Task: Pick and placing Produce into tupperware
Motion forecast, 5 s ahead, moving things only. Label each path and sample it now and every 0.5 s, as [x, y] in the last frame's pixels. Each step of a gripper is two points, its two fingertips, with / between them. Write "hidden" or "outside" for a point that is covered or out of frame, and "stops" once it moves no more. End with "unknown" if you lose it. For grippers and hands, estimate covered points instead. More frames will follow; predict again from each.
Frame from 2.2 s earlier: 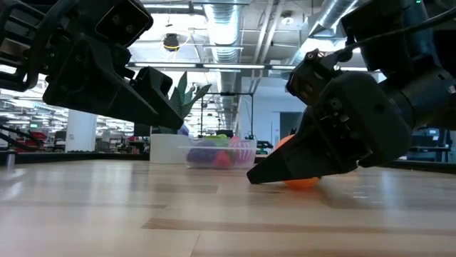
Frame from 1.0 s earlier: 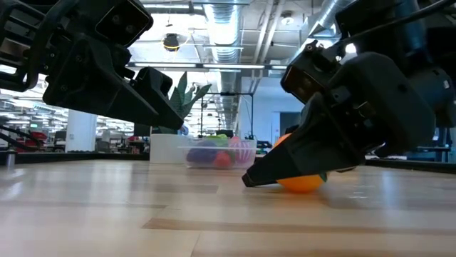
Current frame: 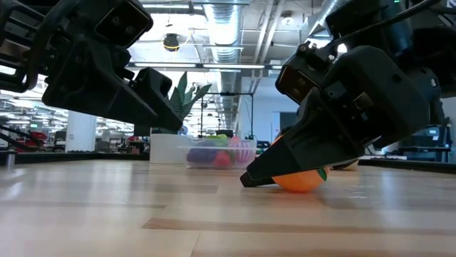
orange toy fruit: [299, 163] [300, 163] [301, 163] [301, 163] [301, 163] [317, 163] [344, 163] [347, 163] [349, 164] [355, 165] [357, 166]
robot's right gripper: [263, 184]/[252, 192] [266, 191]/[254, 196] [263, 188]/[253, 193] [262, 187]/[253, 192] [263, 186]/[252, 192] [265, 177]/[252, 185] [271, 132]/[257, 147] [290, 168]/[274, 175] [314, 185]/[291, 191] [357, 176]/[324, 187] [357, 192]/[329, 197]

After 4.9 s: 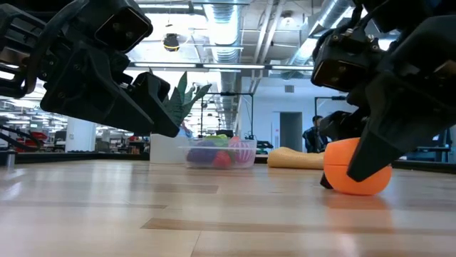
orange toy fruit: [357, 166] [356, 166] [354, 166] [330, 143] [301, 114] [271, 86] [252, 100] [234, 114] [222, 127] [227, 133] [227, 136]
robot's left gripper: [177, 135]/[154, 133] [178, 135]/[156, 134] [178, 135]/[156, 134] [178, 135]/[156, 134] [178, 135]/[156, 134] [176, 138]/[154, 138] [176, 140]/[154, 140] [176, 140]/[154, 141] [175, 144]/[153, 146] stops
robot's right gripper: [358, 188]/[329, 194] [357, 192]/[330, 196] [355, 190]/[329, 195] [342, 178]/[316, 184] [296, 115]/[281, 127] [258, 88]/[256, 93] [237, 94]/[242, 95] [222, 115]/[229, 114] [205, 131]/[213, 129] [213, 134]/[221, 134] [210, 131]/[221, 131]

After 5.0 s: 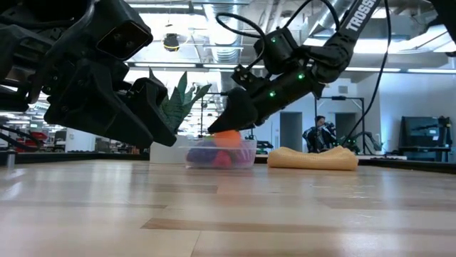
robot's left gripper: [174, 144]/[154, 146] [193, 97]/[181, 96] [190, 2]/outside outside outside [149, 7]/outside [125, 25]/[122, 17] [119, 28]/[118, 21] [123, 36]/[120, 29] [124, 42]/[121, 36] [125, 65]/[121, 61]
robot's right gripper: [210, 131]/[221, 131] [216, 74]/[225, 80] [256, 21]/[256, 38] [296, 11]/[292, 35] [317, 10]/[309, 30] [362, 4]/[345, 29] [368, 24]/[354, 45] [369, 23]/[354, 45] [369, 40]/[353, 60] [366, 53]/[349, 69] [365, 57]/[349, 70]

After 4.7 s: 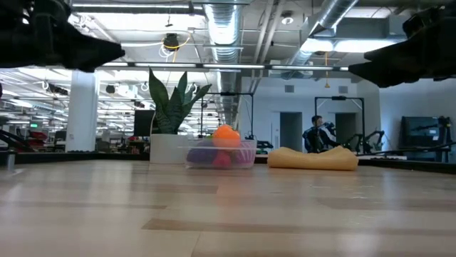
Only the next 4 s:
robot's left gripper: [125, 52]/[121, 47] [125, 66]/[121, 61] stops

